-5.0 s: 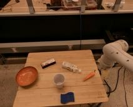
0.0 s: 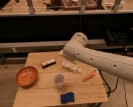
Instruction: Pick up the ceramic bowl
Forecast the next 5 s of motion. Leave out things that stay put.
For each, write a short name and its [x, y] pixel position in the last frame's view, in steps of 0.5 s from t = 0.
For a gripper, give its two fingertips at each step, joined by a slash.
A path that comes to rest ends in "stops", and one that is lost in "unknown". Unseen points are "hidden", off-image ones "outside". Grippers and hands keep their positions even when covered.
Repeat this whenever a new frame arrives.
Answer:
robot's right gripper: [74, 62]/[59, 55] [67, 61]/[52, 55] [61, 62]/[45, 57] [57, 61]/[42, 57] [55, 62]/[40, 59] [51, 62]/[41, 60] [47, 62]/[43, 61] [45, 62]/[42, 62] [44, 63]/[41, 62] [43, 63]/[40, 63] [44, 63]/[37, 63]

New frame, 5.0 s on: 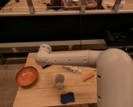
robot's right gripper: [44, 63]/[37, 63] [45, 63]/[34, 64] [44, 63]/[34, 64] [43, 64]/[34, 65] [42, 64]/[35, 65] [43, 64]/[33, 65] [44, 63]/[32, 66] [46, 62]/[30, 67] [46, 63]/[30, 68] [45, 63]/[30, 69] [44, 64]/[29, 71]

